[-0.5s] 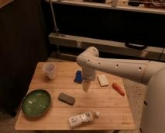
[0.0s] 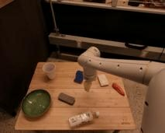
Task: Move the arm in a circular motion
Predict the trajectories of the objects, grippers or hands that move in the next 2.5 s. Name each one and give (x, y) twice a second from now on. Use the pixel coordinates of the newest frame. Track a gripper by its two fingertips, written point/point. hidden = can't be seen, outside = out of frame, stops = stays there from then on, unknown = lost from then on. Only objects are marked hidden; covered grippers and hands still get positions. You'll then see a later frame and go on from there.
robot's right gripper: (93, 81)/(87, 92) (95, 81)/(89, 92) (94, 82)/(89, 94) (94, 82)/(90, 94) (93, 82)/(89, 94) (94, 81)/(91, 93)

